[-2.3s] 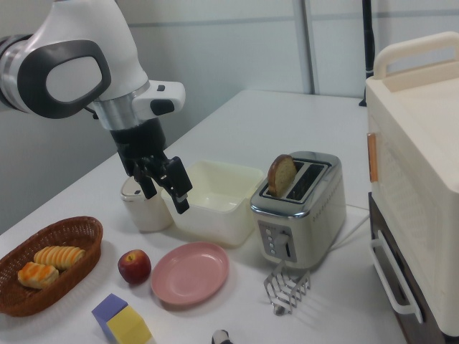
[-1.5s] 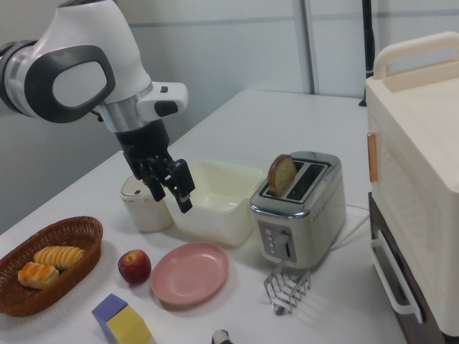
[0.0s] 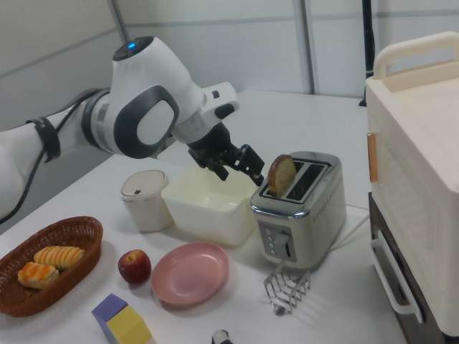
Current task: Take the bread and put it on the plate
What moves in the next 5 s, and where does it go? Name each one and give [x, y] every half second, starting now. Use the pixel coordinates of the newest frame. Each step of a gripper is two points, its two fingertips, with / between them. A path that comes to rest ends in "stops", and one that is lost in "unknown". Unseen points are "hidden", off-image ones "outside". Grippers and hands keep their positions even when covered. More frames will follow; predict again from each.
slice of bread: [284, 187] [284, 187] [284, 187] [284, 187] [284, 187] [282, 184] [272, 171] [262, 159] [243, 161] [201, 208] [195, 220]
gripper: [261, 182]/[228, 177] [266, 176]/[235, 171] [284, 171]/[253, 168] [288, 169]/[258, 169] [290, 170]/[260, 170] [291, 174]/[274, 174] [286, 176]/[283, 176] [275, 151]/[272, 151] [235, 137]/[232, 137] [196, 187]/[194, 187] [184, 202]/[181, 202]

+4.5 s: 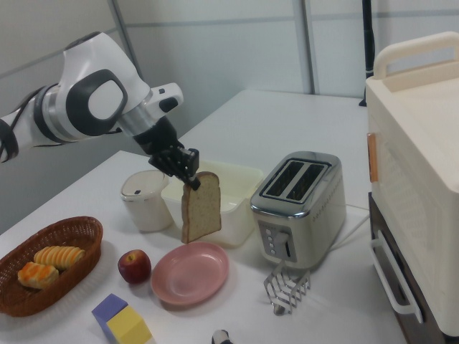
slice of bread: [202, 207] [195, 219] [189, 231] [185, 240] [188, 242] [189, 244] [190, 247] [189, 260] [187, 273] stops
gripper: [198, 186]/[195, 186] [185, 201]/[182, 201] [179, 215]/[176, 215] [182, 219]/[179, 220] [185, 220]/[182, 220] [185, 224]/[182, 225] [187, 225]/[179, 226] [194, 218]/[166, 224] [195, 202]/[168, 205] [196, 185]/[169, 177] [206, 201]/[179, 183]

